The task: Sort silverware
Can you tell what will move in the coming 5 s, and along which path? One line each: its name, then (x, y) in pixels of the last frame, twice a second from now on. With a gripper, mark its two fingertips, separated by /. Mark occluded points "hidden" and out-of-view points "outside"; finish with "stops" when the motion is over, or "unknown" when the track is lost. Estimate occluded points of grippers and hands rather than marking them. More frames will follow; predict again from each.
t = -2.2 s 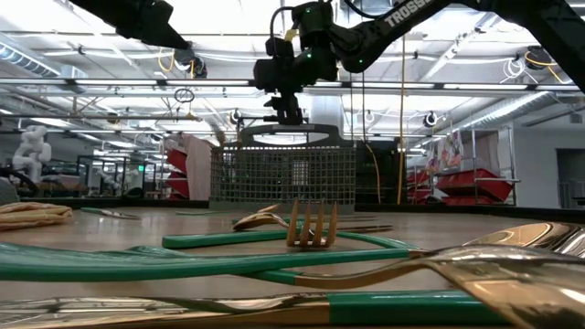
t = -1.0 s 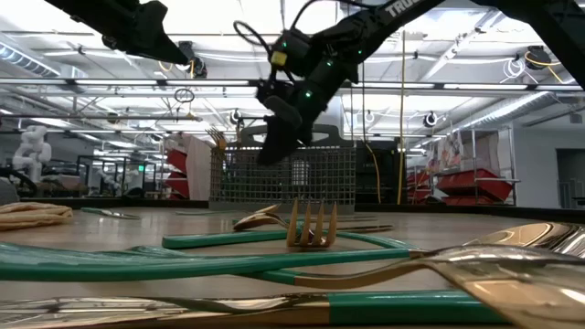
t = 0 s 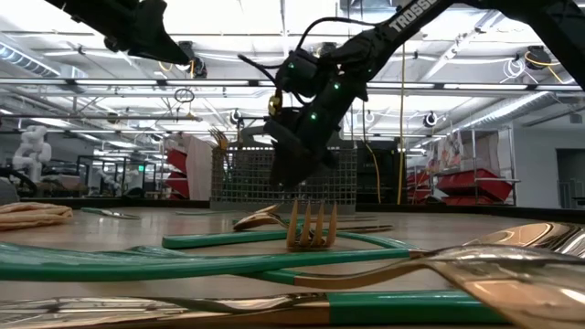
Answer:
green-handled gold spoon: (229, 211) (230, 211) (229, 211) (226, 211) (224, 211) (221, 209) (218, 208) (247, 174) (283, 133) (320, 109) (358, 111)
robot's right gripper: (272, 187)/(284, 190) (270, 197)/(282, 198) (267, 210)/(278, 211) (260, 203)/(272, 205) (259, 199)/(271, 202) (262, 201)/(270, 203) (268, 205)/(268, 205) (270, 179)/(270, 179) (308, 105)/(308, 105) (354, 74)/(354, 74) (371, 79)/(371, 79)

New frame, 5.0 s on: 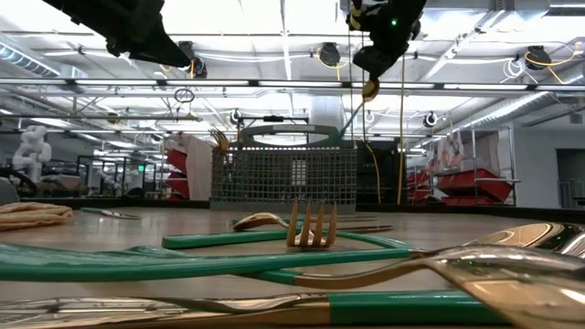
green-handled gold spoon: (358, 111) (358, 117) (356, 128) (344, 154) (337, 170) (337, 170) (337, 170) (337, 170) hidden hidden hidden
green-handled gold knife: (304, 219) (304, 219) (304, 219) (304, 219) (304, 219) (304, 219) (304, 219) (304, 219) (326, 219) (333, 219) (334, 219)
robot's left gripper: (185, 63)/(189, 62) (185, 63)/(189, 62) (185, 63)/(189, 62) (185, 63)/(189, 62) (184, 64)/(189, 62) (184, 64)/(188, 63) (182, 67)/(186, 67) (182, 68)/(186, 67) (178, 81)/(182, 81) stops
robot's right gripper: (371, 79)/(371, 79) (373, 88)/(373, 88) (361, 92)/(361, 92) (354, 94)/(357, 89) (338, 127)/(331, 129) (301, 195)/(291, 190) (298, 218)/(288, 213) (317, 234)/(310, 231) (321, 224)/(321, 224) (330, 185)/(330, 185) (357, 218)/(339, 211)

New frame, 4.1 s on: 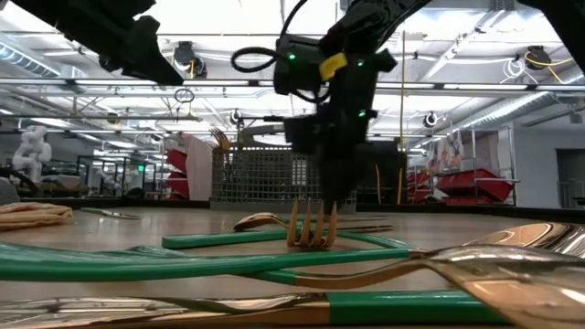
green-handled gold knife: (332, 219) (333, 219) (334, 219) (335, 219) (347, 219) (349, 204) (348, 186) (328, 132) (307, 79) (294, 45) (292, 40)
robot's left gripper: (178, 81)/(182, 81) (178, 81)/(183, 80) (178, 80)/(183, 80) (178, 81)/(182, 80) (178, 81)/(182, 80) (178, 81)/(182, 80) (178, 81)/(182, 81) (177, 82)/(181, 82) (169, 103)/(173, 103) stops
robot's right gripper: (328, 215)/(328, 215) (348, 194)/(347, 194) (354, 218)/(335, 211) (354, 245)/(340, 242) (348, 247)/(347, 247) (342, 215)/(342, 215) (349, 184)/(349, 184) (344, 147)/(344, 147) (319, 96)/(319, 96) (272, 10)/(272, 10) (279, 15)/(279, 15)

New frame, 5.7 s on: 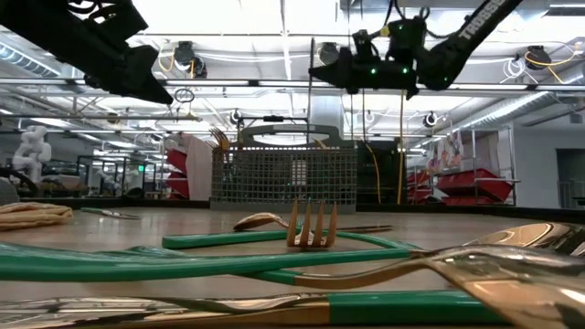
green-handled gold knife: (310, 82) (300, 119) (295, 150) (284, 155) stops
green-handled gold spoon: (324, 231) (324, 231) (324, 231) (324, 231) (324, 231) (324, 231) (324, 231) (321, 230) (317, 228) (313, 226) (300, 157)
green-handled gold knife: (277, 235) (277, 235) (277, 235) (277, 235) (277, 235) (277, 235) (277, 235) (283, 234) (291, 233) (298, 232) (295, 227)
green-handled gold fork: (311, 227) (311, 227) (311, 227) (311, 227) (311, 227) (311, 227) (311, 227) (321, 226) (333, 226) (345, 226) (387, 220)
robot's right gripper: (309, 72)/(309, 72) (299, 105)/(300, 106) (300, 110)/(303, 114) (308, 58)/(306, 66) (341, 104)/(330, 115) (294, 184)/(290, 187) (277, 194)/(280, 195) (279, 203)/(284, 204) (263, 238)/(272, 235) (273, 243)/(274, 242) (254, 161)/(254, 161)

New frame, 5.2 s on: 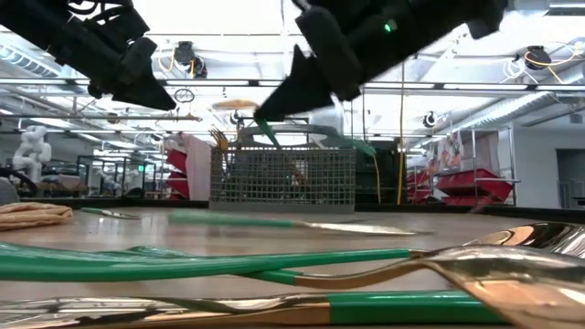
green-handled gold fork: (227, 164) (227, 164) (227, 164) (227, 164) (227, 164) (227, 164) (220, 162) (215, 164) stops
green-handled gold spoon: (336, 170) (336, 170) (336, 170) (336, 170) (336, 170) (336, 170) (326, 167) (320, 167) stops
green-handled gold knife: (283, 155) (283, 155) (283, 155) (283, 155) (283, 155) (283, 155) (276, 153) (268, 153) stops
green-handled gold spoon: (294, 123) (317, 85) (343, 83) (332, 98) (326, 125) (330, 146) (331, 164) (326, 166) stops
robot's right gripper: (256, 115)/(256, 115) (311, 52)/(311, 52) (332, 63)/(332, 63) (321, 97)/(321, 97) (318, 111)/(318, 111) (319, 121)/(321, 124) (318, 95)/(317, 103) (345, 96)/(342, 103) (420, 94)/(389, 114) (435, 121)/(362, 148) (452, 110)/(355, 138)

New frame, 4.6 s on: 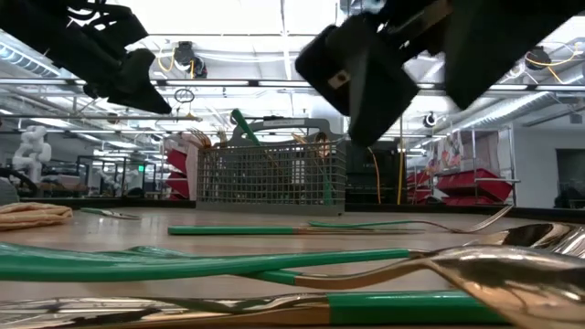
green-handled gold spoon: (285, 257) (285, 257) (285, 257) (278, 251) (268, 232) (329, 164) (375, 69) (359, 96) (353, 120) (340, 141) (332, 154)
robot's right gripper: (447, 103)/(361, 138) (453, 138)/(355, 157) (442, 236)/(363, 229) (442, 301)/(371, 281) (379, 282)/(375, 281) (386, 165)/(386, 165) (385, 76)/(385, 76) (369, 85)/(369, 85) (365, 102)/(365, 102) (366, 109)/(357, 105) (369, 105)/(352, 92)

